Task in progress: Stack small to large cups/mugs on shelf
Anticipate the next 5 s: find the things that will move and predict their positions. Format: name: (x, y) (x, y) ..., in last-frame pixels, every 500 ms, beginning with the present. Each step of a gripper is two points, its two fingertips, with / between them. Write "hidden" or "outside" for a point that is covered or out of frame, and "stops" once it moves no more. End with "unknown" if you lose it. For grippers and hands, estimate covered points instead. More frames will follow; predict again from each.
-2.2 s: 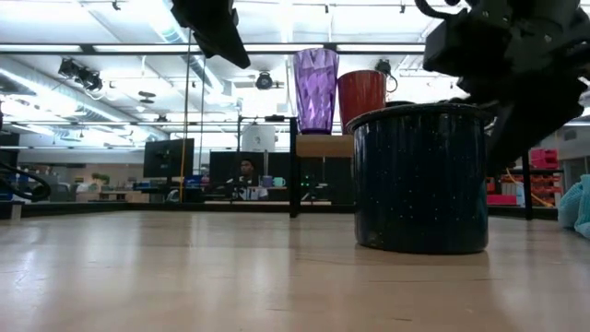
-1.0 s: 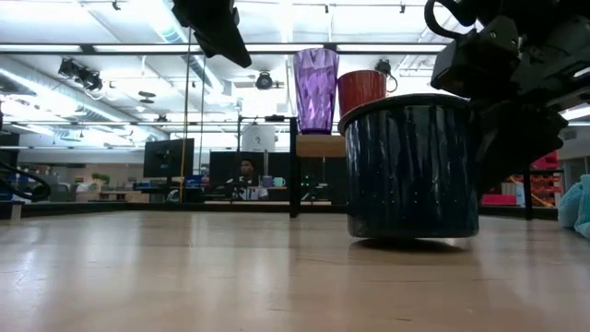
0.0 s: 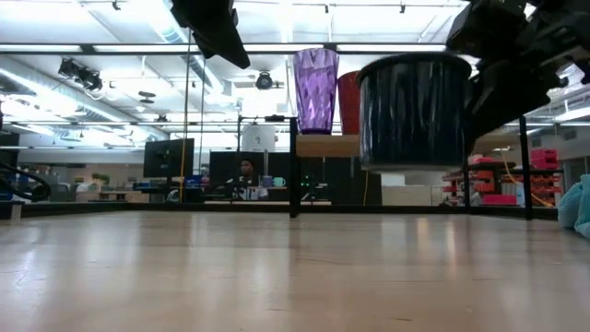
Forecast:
large dark enamel mug: (416, 113) (420, 93) (424, 87) (428, 86) (432, 88) (434, 99) (433, 106) (429, 106) (428, 107) (425, 109) (423, 109)
robot's right gripper: (458, 138)/(452, 140) (462, 109)/(458, 111) (468, 92)/(466, 93) (466, 83)/(465, 83) (467, 89)/(466, 89) (469, 97)/(470, 97) (469, 107)/(470, 107) (463, 110)/(464, 110) (462, 114)/(463, 115) (458, 118)/(459, 118) (456, 118)/(457, 119)

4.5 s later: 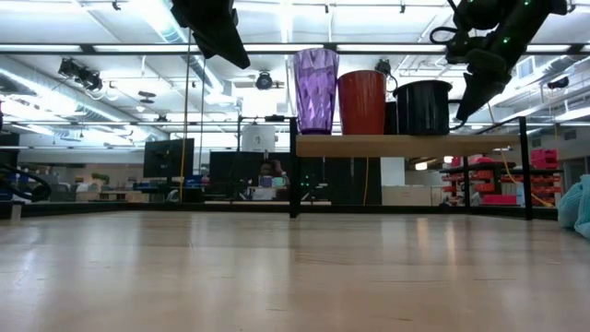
robot's right gripper: (458, 118)/(459, 118) (456, 118)/(457, 119) (452, 116)/(453, 117) (446, 120)/(447, 121) (447, 120)/(449, 121) (451, 118)/(453, 119) (451, 118)/(453, 120) (448, 115)/(451, 119) (441, 111)/(446, 116) (441, 107)/(446, 113) (447, 91)/(450, 99)

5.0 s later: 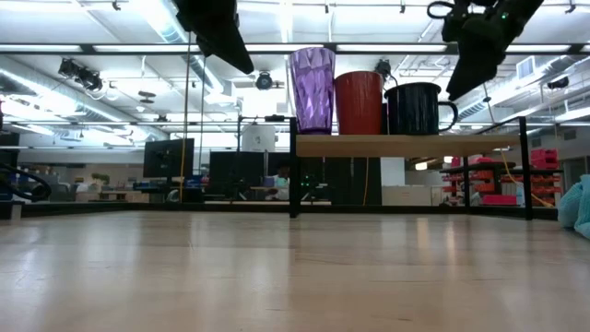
robot's right gripper: (447, 91)/(450, 99) (436, 91)/(440, 94) (436, 94)/(440, 96) (437, 91)/(441, 93) (434, 91)/(440, 92) (434, 90)/(440, 92) (434, 90)/(439, 91) (434, 90)/(438, 91) (433, 88)/(437, 91) (436, 87)/(440, 88) (446, 73)/(448, 79)

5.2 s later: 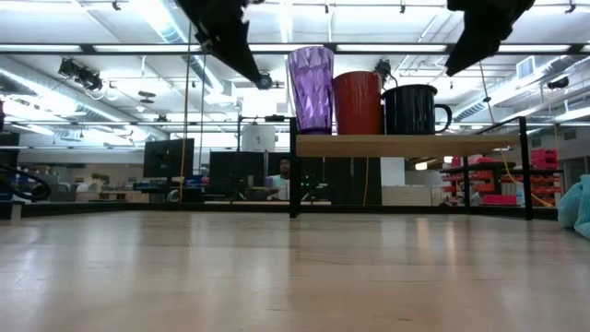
robot's left gripper: (259, 81)/(259, 80) (261, 75)/(262, 75) (271, 71)/(273, 70) (282, 74)/(283, 74) (285, 76)/(286, 76) (288, 80)/(289, 79) (290, 77)/(291, 77) (292, 79)/(293, 79) (294, 78)/(295, 77) (292, 79)/(293, 79) (287, 81)/(288, 81)
robot's right gripper: (447, 67)/(448, 75) (445, 54)/(445, 63) (443, 49)/(442, 58) (442, 47)/(441, 56) (440, 45)/(439, 54) stops

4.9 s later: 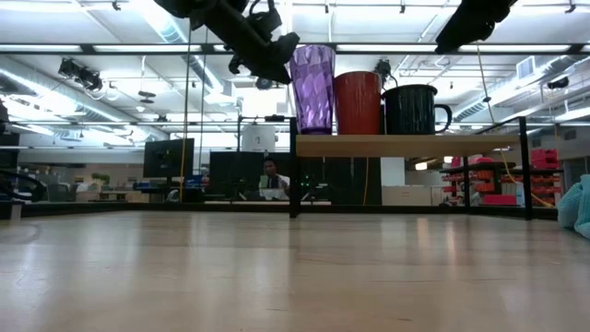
robot's left gripper: (289, 80)/(290, 80) (284, 81)/(285, 81) (281, 81)/(282, 81) (271, 80)/(272, 80) (267, 103)/(273, 99) (282, 105)/(290, 97) (289, 101)/(298, 91) (290, 99)/(299, 88) (287, 105)/(297, 93) (284, 111)/(295, 98) (283, 113)/(294, 100)
robot's right gripper: (438, 43)/(437, 53) (437, 42)/(436, 52) (436, 41)/(436, 51) (436, 41)/(435, 51) (436, 41)/(435, 51) (439, 36)/(436, 46) (433, 30)/(431, 40) (417, 48)/(418, 53) (401, 81)/(405, 83) (398, 81)/(402, 82) (396, 81)/(397, 83)

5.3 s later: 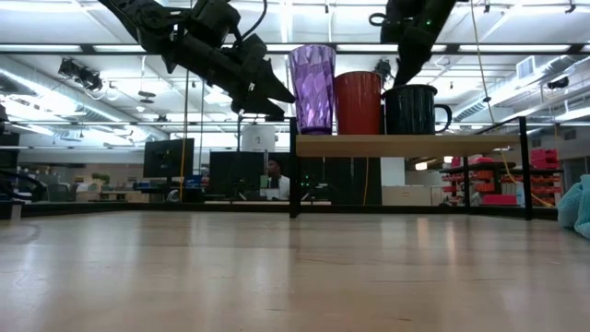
robot's left gripper: (283, 112)/(294, 100) (283, 114)/(293, 102) (281, 116)/(291, 104) (278, 122)/(288, 110) stops
robot's right gripper: (394, 87)/(394, 91) (398, 82)/(396, 88) (393, 83)/(391, 89) (396, 92)/(392, 98) (398, 96)/(394, 102) (403, 108)/(398, 114) (406, 113)/(401, 118) (410, 114)/(405, 118) stops

